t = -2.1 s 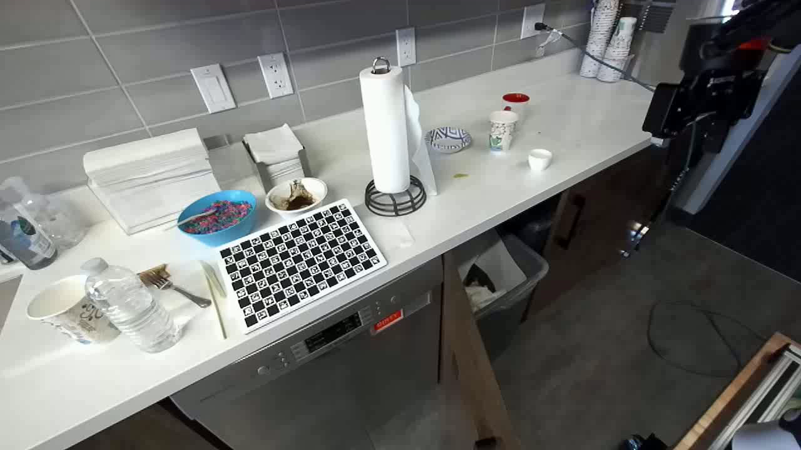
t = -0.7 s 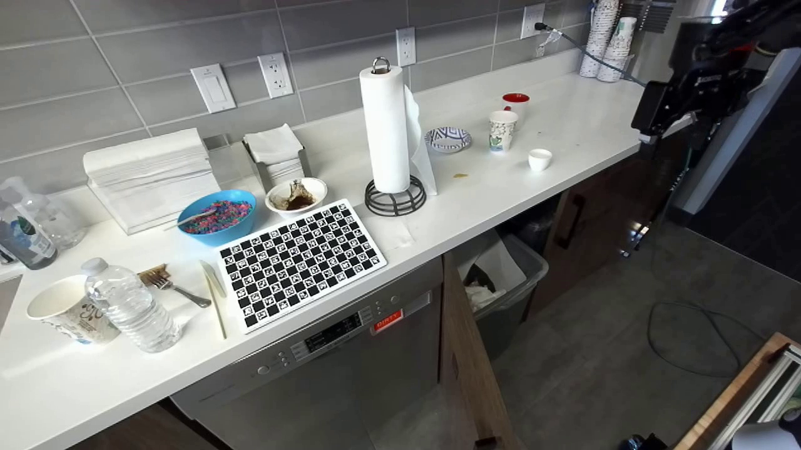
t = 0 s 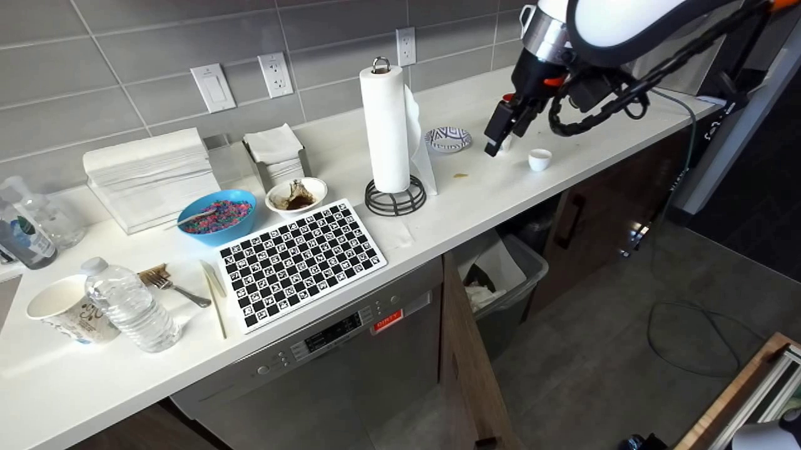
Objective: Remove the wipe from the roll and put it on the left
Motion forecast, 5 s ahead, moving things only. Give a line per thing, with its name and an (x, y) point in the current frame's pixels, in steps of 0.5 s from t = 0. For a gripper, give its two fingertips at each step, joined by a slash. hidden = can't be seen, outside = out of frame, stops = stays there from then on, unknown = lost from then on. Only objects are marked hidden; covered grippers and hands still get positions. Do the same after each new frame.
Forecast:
white paper towel sheet: (418, 140) (418, 140) (418, 140) (418, 140) (418, 140) (418, 140) (420, 140) (422, 140) (430, 142) (438, 144) (442, 147)
gripper: (520, 135)/(496, 153) (456, 125)/(433, 139) (454, 123)/(430, 136) (431, 113)/(401, 122) (435, 122)/(403, 133) (422, 132)/(402, 138) (421, 131)/(420, 132) (426, 132)/(425, 132) (435, 141)/(434, 141) (447, 148)/(447, 148) (451, 153)/(451, 153)

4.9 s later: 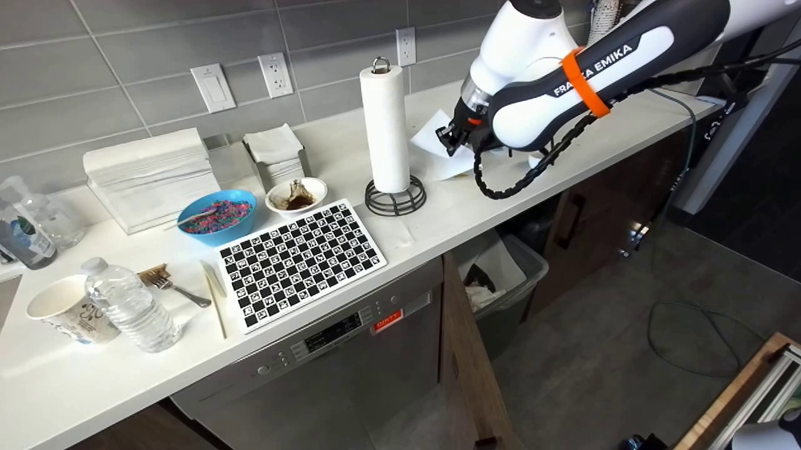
white paper towel sheet: (441, 146) (445, 149) (450, 158) (455, 168) (460, 178) (465, 188) (466, 197) (479, 205) (502, 198) (528, 183) (554, 168)
gripper: (450, 153)/(450, 153) (458, 159)/(458, 159) (467, 173)/(467, 173) (475, 183)/(475, 183) (482, 193)/(482, 193) (485, 200)/(485, 200) (492, 217)/(492, 217) (503, 229)/(503, 229) (518, 222)/(518, 222) (543, 201)/(542, 201) (577, 150)/(576, 150)

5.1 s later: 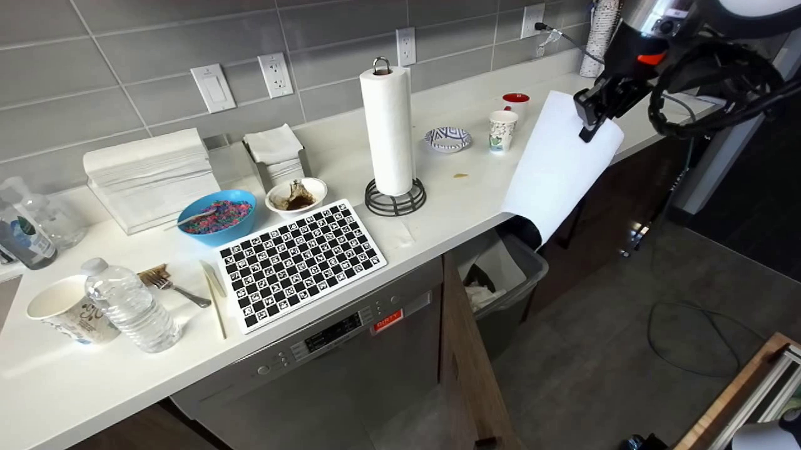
white paper towel sheet: (561, 164) (574, 138) (582, 123) (619, 95) (636, 74) (619, 74) (617, 73) (597, 83) (585, 89) (576, 93) (569, 95)
gripper: (588, 137)/(587, 137) (598, 106)/(598, 106) (598, 105)/(598, 105) (658, 63)/(657, 63) (666, 41)/(666, 41) (643, 54)/(643, 54) (643, 51)/(642, 51) (620, 63)/(619, 63) (597, 75)/(597, 75) (595, 76)/(593, 76) (604, 70)/(584, 76)

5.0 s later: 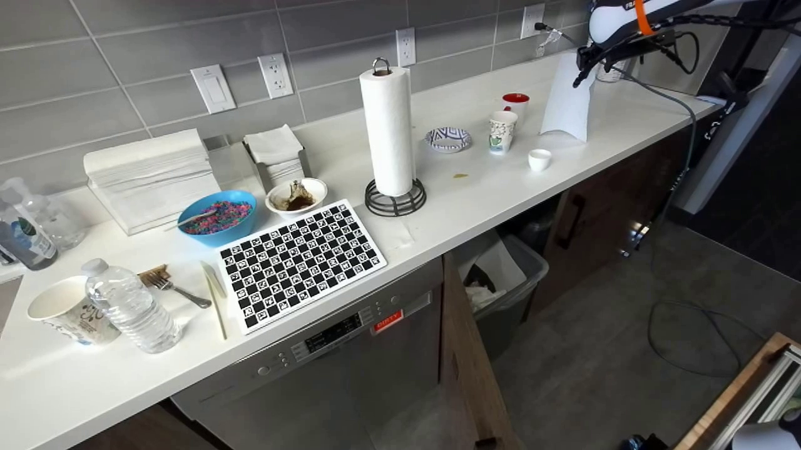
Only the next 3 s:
white paper towel sheet: (569, 95) (573, 98) (580, 115) (588, 133) (594, 149) stops
gripper: (604, 70)/(584, 76) (620, 63)/(587, 74) (630, 50)/(597, 62) (638, 25)/(602, 38) (636, 22)/(601, 36) (637, 26)/(601, 40) (635, 39)/(602, 51)

